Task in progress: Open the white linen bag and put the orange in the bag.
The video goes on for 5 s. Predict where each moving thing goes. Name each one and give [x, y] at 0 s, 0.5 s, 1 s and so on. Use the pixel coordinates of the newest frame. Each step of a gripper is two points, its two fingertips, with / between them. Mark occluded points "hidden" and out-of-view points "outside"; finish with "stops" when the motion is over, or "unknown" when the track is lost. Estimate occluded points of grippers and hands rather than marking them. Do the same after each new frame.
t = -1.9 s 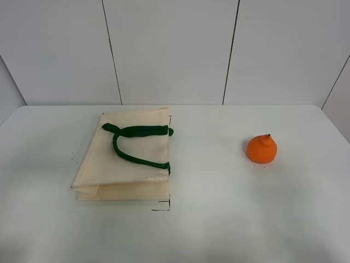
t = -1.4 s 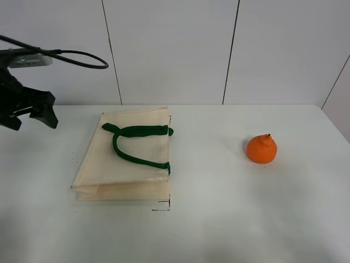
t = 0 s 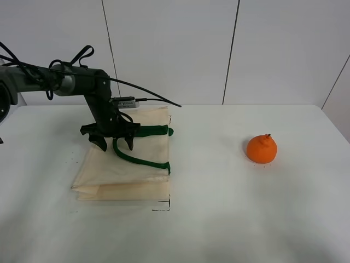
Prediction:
white linen bag with green handles: [127, 155] [127, 155] [127, 154] [127, 147] [129, 139] [132, 132] [135, 127] stops
orange: [261, 149] [261, 149] [261, 149] [261, 149] [261, 149] [261, 149] [261, 149] [262, 147] [263, 105] [234, 88] [186, 106]
left gripper: [104, 151]/[131, 150] [110, 153]/[126, 152] [110, 134]/[118, 134] [103, 63]/[109, 64] [99, 47]/[105, 47] [95, 33]/[101, 34] [92, 25]/[99, 25] stops
right gripper: outside outside outside outside outside outside [256, 144]/[287, 140] [258, 148]/[276, 143] [262, 108]/[274, 102] [232, 91]/[245, 84] [184, 108]/[197, 101]

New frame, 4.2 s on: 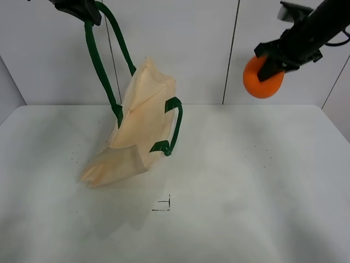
white linen bag with green handles: [135, 127] [135, 127] [135, 127] [137, 129] [139, 132] [140, 132] [140, 132] [140, 132] [140, 132] [142, 137] [142, 144]
orange: [263, 77] [215, 95] [167, 113] [140, 131] [130, 146] [130, 146] [130, 146] [130, 146] [130, 146] [132, 148] hidden
left gripper: [92, 25]/[99, 25] [93, 25]/[99, 25] [93, 25]/[99, 25] [93, 25]/[100, 25] [94, 25]/[101, 26] [95, 26]/[102, 26] [95, 26]/[102, 26] [95, 26]/[102, 26] [95, 26]/[102, 26] [97, 35]/[103, 36] [109, 84]/[116, 85]
right gripper: [261, 81]/[274, 74] [213, 98]/[226, 91] [165, 115]/[178, 108] [146, 118]/[167, 111] [158, 109]/[189, 101] [216, 95]/[246, 89] [255, 90]/[287, 89] [274, 99]/[312, 97] [334, 177]/[347, 177] outside outside

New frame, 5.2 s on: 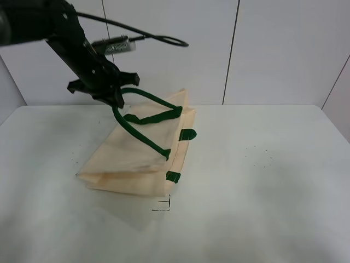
left gripper: [115, 107]/[121, 108] [102, 124]/[121, 126] [82, 133]/[108, 134] [60, 140]/[88, 139] [23, 140]/[56, 138] outside outside outside outside outside outside

